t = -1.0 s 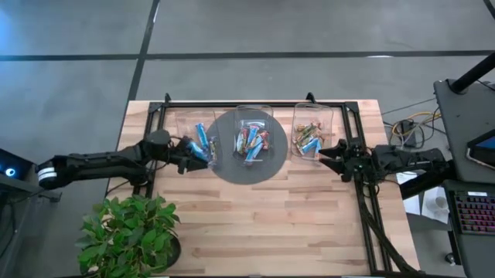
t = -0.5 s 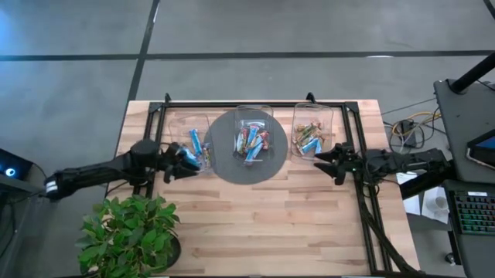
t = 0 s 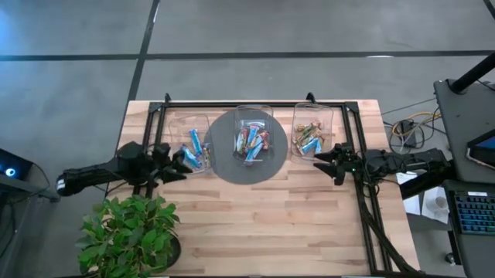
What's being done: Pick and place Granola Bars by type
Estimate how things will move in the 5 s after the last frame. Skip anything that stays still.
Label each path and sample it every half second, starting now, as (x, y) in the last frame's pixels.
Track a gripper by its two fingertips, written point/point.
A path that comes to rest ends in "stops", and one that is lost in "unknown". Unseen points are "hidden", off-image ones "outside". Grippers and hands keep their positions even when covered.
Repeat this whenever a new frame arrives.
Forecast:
robot's left gripper: (193, 171)/(188, 175) (187, 188)/(181, 193) (190, 186)/(184, 192) (195, 174)/(192, 183) (196, 167)/(194, 176) stops

